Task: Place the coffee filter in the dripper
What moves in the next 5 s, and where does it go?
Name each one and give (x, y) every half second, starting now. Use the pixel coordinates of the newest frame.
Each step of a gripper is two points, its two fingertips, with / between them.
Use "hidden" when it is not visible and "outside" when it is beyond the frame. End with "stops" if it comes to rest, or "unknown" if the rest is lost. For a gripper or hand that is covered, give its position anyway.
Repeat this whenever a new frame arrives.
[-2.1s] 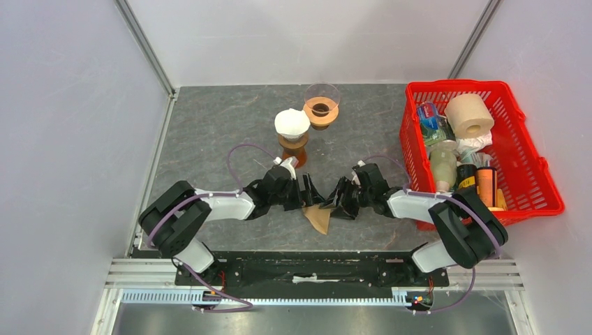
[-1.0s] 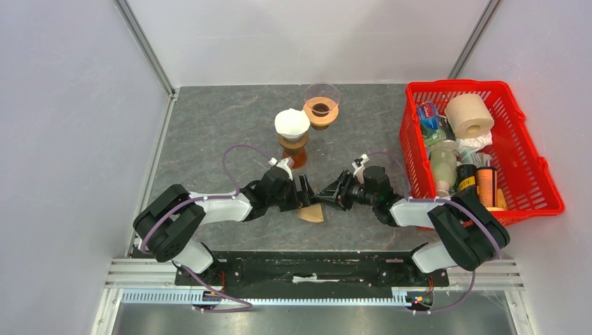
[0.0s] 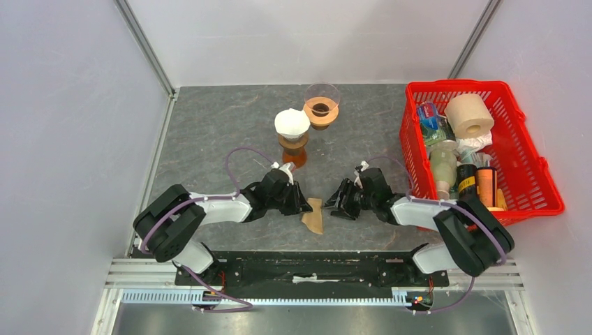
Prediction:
brown paper coffee filter: (314, 216) (317, 194) (305, 170) (302, 167) (302, 166) (306, 166) (314, 184) (319, 209) (318, 219) (318, 201) (314, 181)
robot's left gripper: (309, 210)/(312, 209) (313, 187)/(315, 187) (297, 166)/(299, 165) (293, 163)/(295, 162) (291, 163)/(293, 161) (284, 172)/(295, 168) (296, 183)/(307, 197) (321, 199)/(317, 220) (315, 218)/(315, 219) (314, 203)/(314, 203) (310, 182)/(310, 182)
robot's right gripper: (322, 207)/(331, 213) (330, 192)/(340, 191) (324, 183)/(330, 181) (311, 170)/(311, 172) (308, 174)/(308, 175) (313, 172)/(313, 172) (331, 203)/(331, 203) (335, 223)/(335, 223) (332, 210)/(332, 210) (339, 195)/(358, 181) (330, 198)/(349, 188)

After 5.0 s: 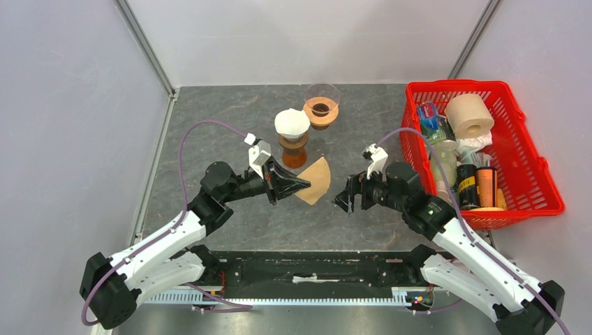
robot's right gripper: (332, 199)/(350, 189) (323, 197)/(338, 188) (326, 202)/(342, 192) (323, 198)/(338, 187) (324, 196)/(340, 185) (324, 194)/(339, 183) (323, 195)/(338, 184) (324, 193)/(339, 182) (322, 193)/(335, 180) (327, 195)/(343, 183) (324, 190)/(340, 179)

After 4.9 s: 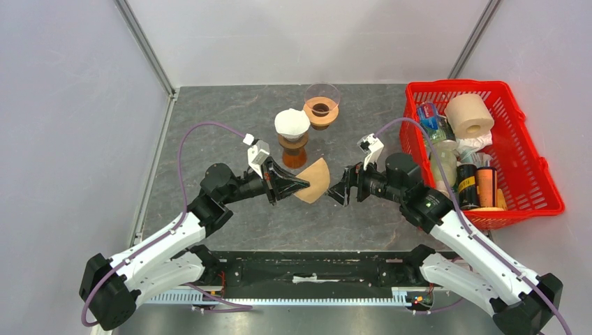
brown paper coffee filter: (314, 181) (314, 184) (314, 186) (313, 186) (312, 182) (313, 182) (314, 181) (342, 168) (330, 168) stops
robot's left gripper: (309, 182)/(309, 182) (309, 182)/(309, 182) (311, 184)/(311, 184) (309, 185)/(309, 185) (307, 183)/(307, 183) (307, 182)/(307, 182) (306, 177)/(308, 183) (298, 167)/(310, 180) (324, 172)/(331, 183) (330, 172)/(337, 182) (328, 175)/(329, 176)
robot's right gripper: (325, 191)/(341, 180) (323, 193)/(337, 181) (315, 187)/(327, 174) (313, 184)/(320, 177) (314, 185)/(318, 180) (313, 185)/(313, 184) (317, 185)/(317, 185) (344, 172)/(344, 172) (332, 174)/(332, 174) stops

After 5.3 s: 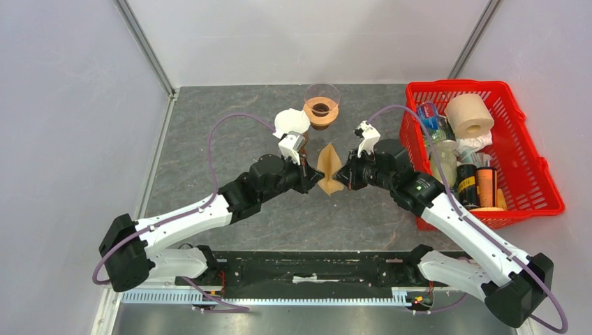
brown paper coffee filter: (329, 169) (333, 170) (335, 171) (341, 176) (346, 142) (335, 105) (326, 90) (322, 92) stops
robot's left gripper: (324, 173)/(324, 173) (320, 173)/(320, 173) (320, 177)/(320, 177) (311, 180)/(332, 187) (301, 161)/(322, 170) (271, 138)/(295, 139) (274, 113)/(298, 113) (281, 110)/(306, 110) (273, 117)/(297, 116) (253, 133)/(278, 131) (253, 137)/(278, 134)
robot's right gripper: (334, 176)/(334, 176) (345, 176)/(345, 176) (348, 175)/(348, 175) (350, 177)/(350, 177) (358, 153)/(358, 153) (341, 104)/(341, 104) (332, 95)/(332, 95) (329, 95)/(339, 97) (328, 85)/(338, 84) (322, 85)/(326, 85) (323, 91)/(327, 90)

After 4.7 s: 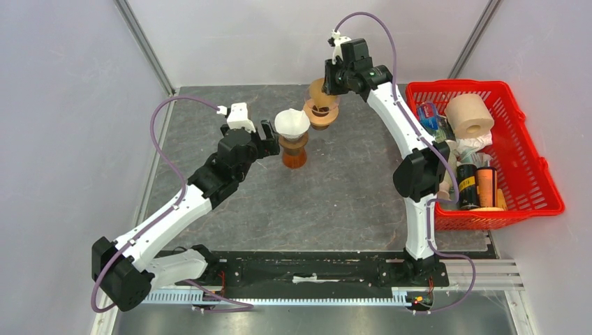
robot's left gripper: (251, 136)/(277, 133) (254, 138)/(279, 136) (254, 138)/(279, 136) (254, 139)/(279, 136) (252, 141)/(278, 139) (253, 142)/(278, 140) (253, 142)/(278, 140) (256, 143)/(280, 142) (255, 140)/(281, 138) (268, 104)/(293, 102) (286, 90)/(303, 89)
robot's right gripper: (324, 89)/(328, 89) (321, 92)/(325, 91) (319, 97)/(320, 96) (321, 102)/(322, 101) (321, 107)/(321, 107) (315, 110)/(315, 110) (315, 109)/(315, 108) (314, 107)/(317, 103) (314, 98)/(319, 92) (325, 88)/(339, 81) (332, 86)/(343, 86)

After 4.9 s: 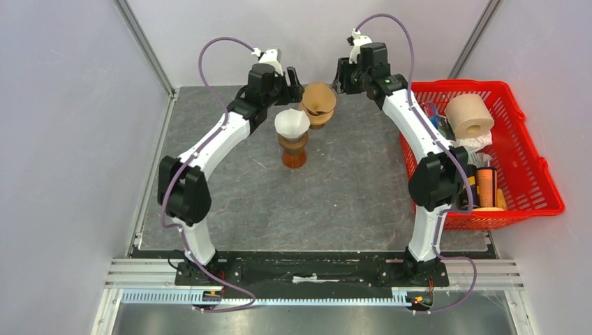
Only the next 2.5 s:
robot's left gripper: (284, 91)/(303, 89) (290, 93)/(301, 92) (292, 91)/(302, 90) (291, 92)/(307, 90) (261, 92)/(283, 90) (210, 162)/(230, 151)
robot's right gripper: (334, 85)/(344, 84) (330, 90)/(337, 90) (329, 88)/(334, 88) (325, 87)/(335, 88) (348, 84)/(371, 87) (363, 153)/(385, 159)

